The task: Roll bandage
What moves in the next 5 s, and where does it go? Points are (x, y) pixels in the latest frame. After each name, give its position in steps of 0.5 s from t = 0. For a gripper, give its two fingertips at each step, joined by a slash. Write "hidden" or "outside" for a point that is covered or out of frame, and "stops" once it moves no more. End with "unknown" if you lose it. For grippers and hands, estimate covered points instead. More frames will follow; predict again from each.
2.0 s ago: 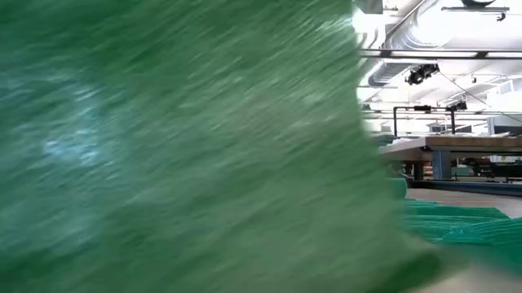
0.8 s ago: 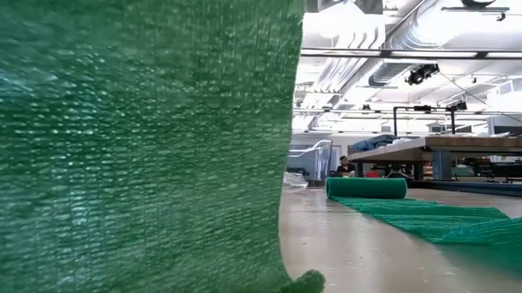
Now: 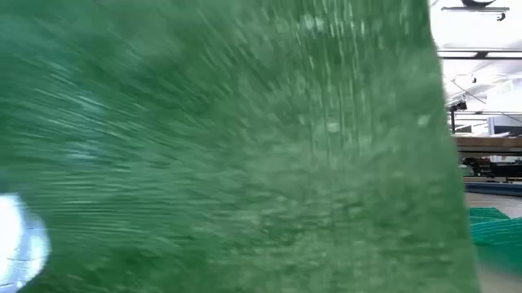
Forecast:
light green bandage: (230, 146) (200, 146) (200, 146) (223, 148) (179, 147) (125, 104) (155, 120) (140, 97) (159, 109) (166, 143) (153, 156)
robot's left gripper: outside outside outside outside outside outside outside outside outside (136, 54)/(137, 53) (129, 83)/(129, 82)
robot's right gripper: outside outside outside outside outside outside outside outside outside outside (201, 255)/(194, 239)

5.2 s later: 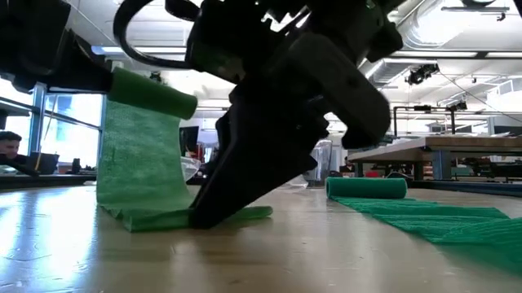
light green bandage: (150, 156) (227, 78) (153, 62) (130, 73) hidden hidden hidden hidden (98, 116) (105, 160) (105, 174)
robot's left gripper: (127, 87)/(128, 87) (115, 104)/(115, 104) (100, 96)/(100, 95) (80, 108)/(79, 107) outside outside outside outside outside (86, 98)/(86, 98) (98, 124)/(98, 124)
robot's right gripper: (216, 272)/(213, 263) (310, 57)/(310, 57) outside outside outside outside outside outside outside (175, 93)/(173, 111) (77, 271)/(86, 248)

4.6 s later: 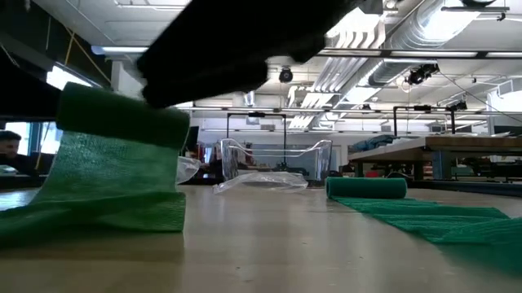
light green bandage: (106, 169) (105, 175) (104, 140) (103, 59) (118, 23) (159, 8) hidden hidden hidden hidden hidden
robot's left gripper: (91, 112)/(91, 112) (98, 125)/(98, 124) (97, 124)/(97, 124) (74, 97)/(73, 96) outside outside outside outside outside outside outside
robot's right gripper: (137, 119)/(141, 131) (75, 275)/(82, 258) (57, 126)/(57, 126) outside outside outside (148, 3)/(148, 3) (146, 12)/(148, 22) outside/(227, 16) outside outside

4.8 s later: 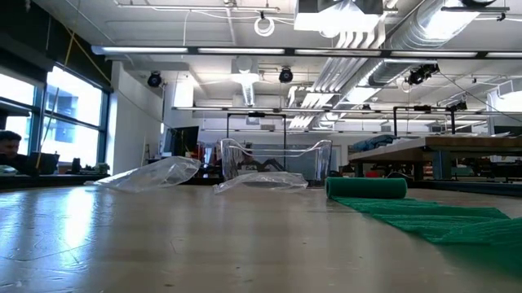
robot's right gripper: outside (322, 83)/(288, 75) outside outside outside outside outside outside outside outside outside

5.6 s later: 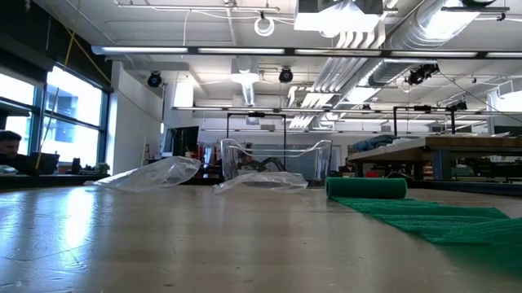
robot's right gripper: outside outside outside outside outside outside outside outside outside (227, 46)/(236, 28) (262, 75)/(256, 80)

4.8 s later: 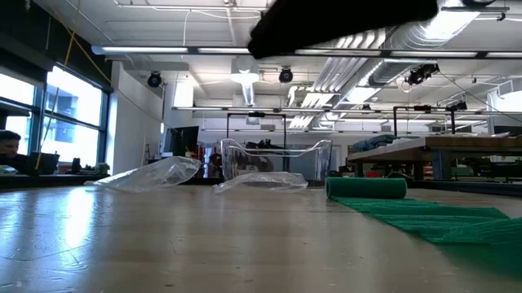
robot's right gripper: (252, 87)/(254, 68) outside outside outside outside outside outside outside outside outside outside

